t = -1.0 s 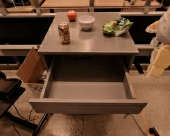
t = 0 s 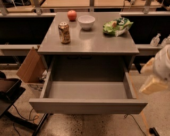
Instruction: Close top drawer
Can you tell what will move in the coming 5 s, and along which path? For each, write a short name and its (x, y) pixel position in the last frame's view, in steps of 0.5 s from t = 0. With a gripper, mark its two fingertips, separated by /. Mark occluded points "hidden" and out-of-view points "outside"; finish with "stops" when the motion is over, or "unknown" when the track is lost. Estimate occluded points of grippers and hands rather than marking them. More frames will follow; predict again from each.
grey top drawer: (88, 83) (88, 83) (88, 83) (88, 83) (88, 83) (88, 83) (88, 81) (88, 77) (88, 71) (88, 68) (88, 66)
gripper with yellow fingers: (140, 91)/(141, 71) (142, 104)/(143, 100) (140, 124)/(141, 121) (134, 124)/(135, 121) (117, 125)/(118, 122) (105, 122)/(106, 119) (101, 118)/(102, 116) (100, 114)/(101, 111) (100, 108)/(100, 106) (102, 99)/(103, 97) (104, 92)/(105, 90)

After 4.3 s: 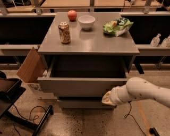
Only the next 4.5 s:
grey top drawer: (88, 69) (88, 66) (88, 64) (88, 61) (88, 59) stops
gripper with yellow fingers: (102, 102)/(103, 99) (104, 94)/(104, 92) (105, 87)/(106, 85) (106, 82)/(107, 80) (108, 79)/(108, 77) (108, 79)/(108, 77) (107, 76)/(108, 74) (108, 77)/(109, 75) (110, 79)/(111, 76) (121, 81)/(122, 78)

